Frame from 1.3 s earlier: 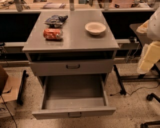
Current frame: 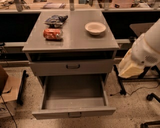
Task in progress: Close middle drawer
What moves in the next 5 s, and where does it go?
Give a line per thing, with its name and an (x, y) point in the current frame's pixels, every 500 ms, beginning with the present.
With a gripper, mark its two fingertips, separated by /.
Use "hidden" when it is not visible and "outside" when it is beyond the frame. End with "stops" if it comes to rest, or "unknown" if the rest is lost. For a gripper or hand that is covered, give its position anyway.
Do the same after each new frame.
robot gripper: (120, 75)/(120, 67) (115, 85)/(115, 80) (110, 93)/(110, 89) (105, 101)/(105, 97) (98, 111)/(98, 107) (93, 122)/(92, 119) (91, 127)/(90, 125) (89, 127)/(88, 127) (86, 127)/(85, 127) (86, 127)/(85, 125) (86, 124)/(85, 122)

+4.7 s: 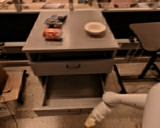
gray drawer with black handle: (74, 98) (74, 97) (74, 95) (74, 94) (74, 93) (74, 92) (74, 90) (74, 89) (74, 88) (74, 87) (74, 83)
robot gripper: (86, 126)/(85, 124) (86, 124)/(85, 122) (85, 121)/(84, 119) (84, 117)/(83, 115) (84, 115)/(83, 113) (83, 113)/(82, 111) (82, 111)/(82, 108) (82, 109)/(81, 106) (82, 107)/(80, 104) (77, 106)/(76, 104) (71, 104)/(70, 103)

